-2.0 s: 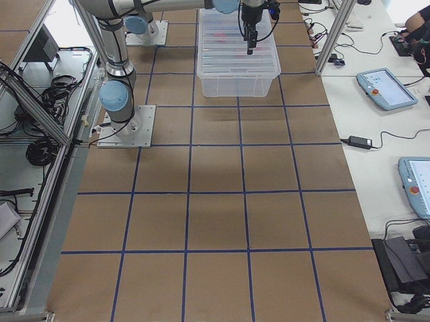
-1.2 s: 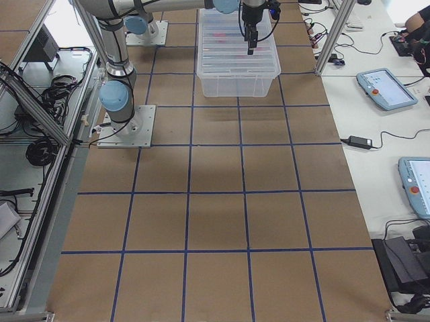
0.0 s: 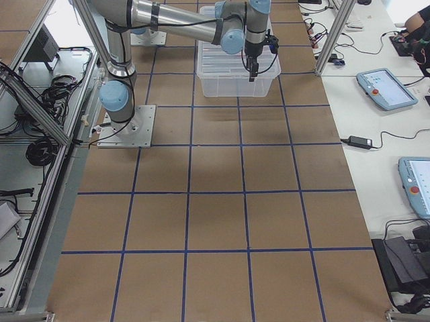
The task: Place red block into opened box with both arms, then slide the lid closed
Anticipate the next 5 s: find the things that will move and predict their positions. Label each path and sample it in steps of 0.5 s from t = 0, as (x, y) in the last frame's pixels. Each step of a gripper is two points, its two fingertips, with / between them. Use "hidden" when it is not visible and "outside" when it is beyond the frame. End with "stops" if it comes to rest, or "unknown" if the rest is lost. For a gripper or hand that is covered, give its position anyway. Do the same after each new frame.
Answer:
clear plastic box lid: (238, 40) (238, 40) (238, 40) (238, 46) (239, 54) (240, 62) stops
robot's left gripper: outside outside outside outside outside outside outside outside outside/(232, 3) (233, 3)/(231, 9) (231, 12)/(231, 18)
robot's right gripper: (249, 68)/(252, 81) (245, 71)/(248, 84) (242, 74)/(245, 86) (242, 82)/(245, 93) (245, 92)/(246, 104) (246, 101)/(246, 113) (246, 104)/(245, 117) (250, 93)/(249, 105) (246, 45)/(247, 59) (238, 39)/(238, 53) (236, 39)/(235, 53)

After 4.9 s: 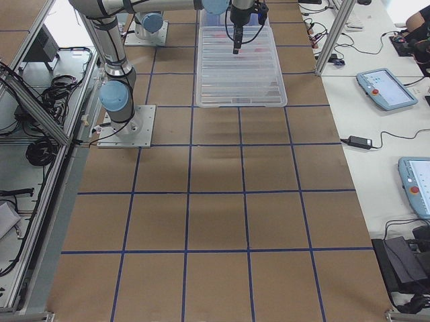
robot's left gripper: (231, 11)/(231, 17) (231, 17)/(232, 22) (238, 11)/(238, 14) outside (241, 4)/(241, 7) (239, 18)/(239, 21) (236, 26)/(236, 28) (235, 31)/(235, 34) (236, 26)/(237, 32) (238, 12)/(239, 18) outside

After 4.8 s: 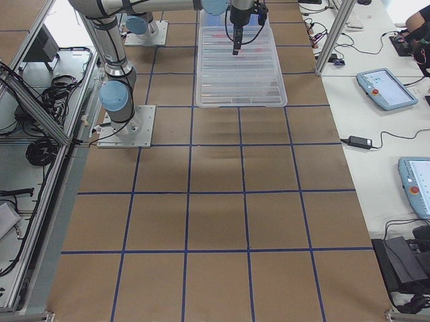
clear plastic box lid: (240, 65) (240, 65) (240, 65) (240, 65) (240, 63) (240, 61) (239, 54) (238, 45) (238, 40) stops
robot's left gripper: outside/(239, 5) outside outside outside outside outside outside stops
robot's right gripper: (236, 41)/(235, 54) (239, 56)/(238, 70) (240, 89)/(240, 106) (237, 109)/(238, 125) (237, 112)/(238, 128) (237, 105)/(237, 121) (239, 94)/(239, 108) (240, 84)/(241, 97) (240, 80)/(242, 93) (243, 68)/(246, 82) (242, 39)/(244, 51)

